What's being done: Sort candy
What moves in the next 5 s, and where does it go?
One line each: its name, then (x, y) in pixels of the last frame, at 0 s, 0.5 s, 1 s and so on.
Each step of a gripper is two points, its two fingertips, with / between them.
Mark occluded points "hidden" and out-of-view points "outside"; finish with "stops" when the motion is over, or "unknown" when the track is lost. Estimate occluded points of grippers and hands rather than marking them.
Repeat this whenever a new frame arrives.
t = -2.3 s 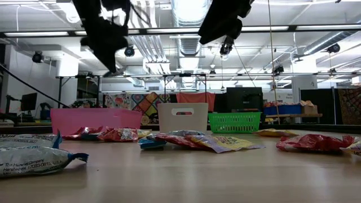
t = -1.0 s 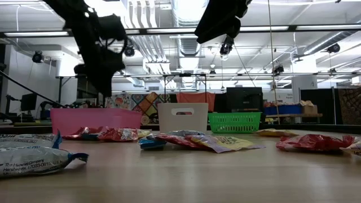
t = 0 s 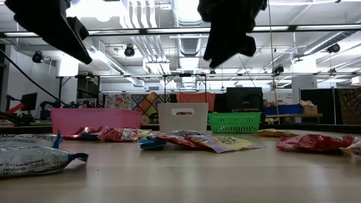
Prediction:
robot's left gripper: (88, 61)/(85, 58) (84, 67)/(80, 65) (85, 67)/(80, 66) (83, 70)/(78, 69) (87, 68)/(83, 68) (87, 68)/(83, 67) (89, 66)/(86, 65) (91, 64)/(87, 63) (92, 63)/(88, 61) (100, 55)/(97, 53) (119, 30)/(117, 26)
robot's right gripper: (208, 63)/(213, 69) (236, 96)/(241, 102) (234, 107)/(242, 111) (236, 133)/(244, 134) (221, 131)/(230, 133) (227, 139)/(235, 140) (227, 147)/(232, 147) (224, 135)/(224, 135) (218, 112)/(218, 112) (220, 112)/(220, 112) (234, 113)/(234, 113)

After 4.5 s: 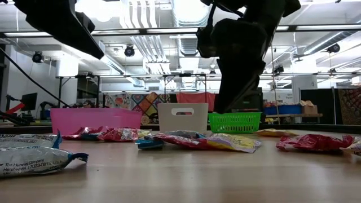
yellow and purple candy packet: (229, 143) (229, 143) (229, 143) (229, 143) (229, 143) (229, 143) (229, 143) (229, 143) (230, 143) (233, 142) (236, 140)
silver and blue candy packet: (151, 142) (151, 142) (151, 142) (151, 142) (151, 142) (151, 142) (151, 142) (151, 142) (150, 141) (144, 141) (138, 140)
robot's left gripper: (100, 55)/(97, 53) (119, 30)/(117, 26) (141, 29)/(140, 25) (179, 57)/(180, 55) (165, 66)/(165, 65) (159, 70)/(158, 69) (185, 74)/(186, 72) (212, 110)/(215, 112) (210, 128)/(212, 129) (202, 138)/(204, 139) (204, 145)/(207, 146)
robot's right gripper: (220, 112)/(220, 112) (234, 113)/(234, 113) (234, 105)/(234, 105) (258, 102)/(258, 102) (249, 105)/(249, 105) (246, 109)/(246, 109) (251, 119)/(253, 121) (254, 119)/(257, 123) (241, 131)/(236, 133) (233, 133)/(231, 139) (229, 128)/(233, 138)

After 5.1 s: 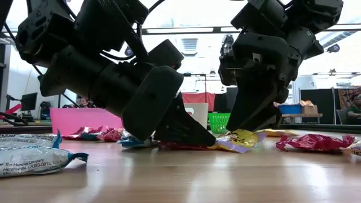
yellow and purple candy packet: (236, 140) (236, 139) (226, 115) (204, 81) (188, 82) (179, 102) hidden hidden hidden hidden hidden
robot's left gripper: (204, 145)/(207, 147) (203, 142)/(206, 144) (192, 115)/(193, 116) (158, 61)/(158, 60) (129, 28)/(129, 25) (123, 27)/(123, 24) (123, 27)/(123, 24) (122, 30)/(122, 27) (119, 37)/(118, 34) (81, 95)/(81, 92) (63, 122)/(54, 124)
robot's right gripper: (231, 131)/(234, 140) (234, 142)/(234, 143) (226, 114)/(226, 114) (203, 69)/(203, 69) (188, 71)/(188, 71) (181, 99)/(181, 99) (182, 106)/(184, 107) (183, 104)/(185, 105) (179, 88)/(180, 88) (185, 51)/(186, 53) (191, 45)/(192, 47)

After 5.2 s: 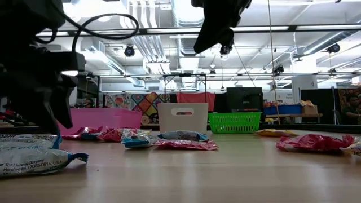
red Skittles packet: (84, 134) (84, 134) (85, 133) (86, 125) (87, 117) (80, 135) (78, 140) (81, 138) (84, 137) (111, 106) (125, 83)
robot's left gripper: (68, 126)/(57, 132) (73, 129)/(63, 140) (71, 133)/(66, 139) (65, 140)/(65, 140) (77, 112)/(77, 112) (99, 86)/(99, 86) (84, 94)/(81, 92) (81, 136)/(71, 138) (83, 131)/(82, 131) (113, 96)/(113, 96) (128, 68)/(128, 68)
robot's right gripper: (197, 50)/(197, 51) (197, 50)/(197, 51) (196, 51)/(197, 52) (202, 61)/(202, 62) (181, 54)/(181, 55) (154, 71)/(155, 74) (140, 83)/(144, 87) (141, 82)/(145, 88) (137, 77)/(144, 88) (134, 73)/(142, 87) (131, 68)/(139, 81)

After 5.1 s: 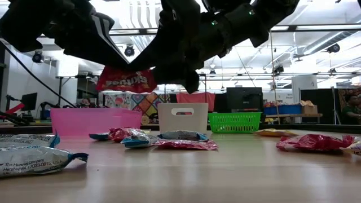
red Skittles packet: (126, 80) (158, 83) (189, 86) (218, 103) hidden hidden hidden hidden hidden hidden hidden
robot's left gripper: (128, 68)/(128, 68) (128, 68)/(128, 68) (115, 48)/(113, 48) (108, 30)/(107, 29) (103, 44)/(102, 43) (97, 51)/(96, 50) (95, 58)/(95, 56) (61, 68)/(53, 61) (48, 117)/(18, 117) (20, 153)/outside (0, 148)/outside
robot's right gripper: (132, 69)/(138, 80) (136, 75)/(136, 76) (178, 79)/(179, 79) (222, 98)/(223, 98) (223, 106)/(226, 106) (218, 89)/(222, 90) (213, 63)/(216, 66) (213, 54)/(215, 58) (213, 54)/(216, 58) (213, 55)/(216, 58) (216, 59)/(218, 62)

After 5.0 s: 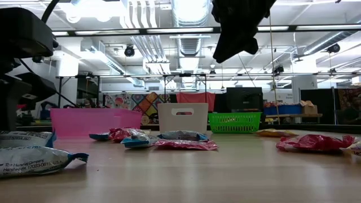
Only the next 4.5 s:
silver and blue candy packet: (20, 140) (68, 82) (94, 90) hidden hidden hidden hidden hidden hidden hidden
robot's left gripper: (0, 148)/outside (64, 87)/(63, 87) (89, 91)/(90, 91) (88, 106)/(91, 107) (97, 98)/(102, 97) (111, 65)/(112, 60) (112, 49)/(112, 43) (115, 58)/(116, 54) (116, 62)/(117, 58) (117, 61)/(118, 58)
robot's right gripper: (216, 59)/(218, 62) (216, 60)/(218, 63) (216, 60)/(218, 63) (216, 60)/(218, 63) (216, 58)/(219, 62) (244, 79)/(247, 82) (268, 115)/(271, 114) (268, 119)/(270, 118) (264, 120)/(267, 119) (250, 117)/(253, 117)

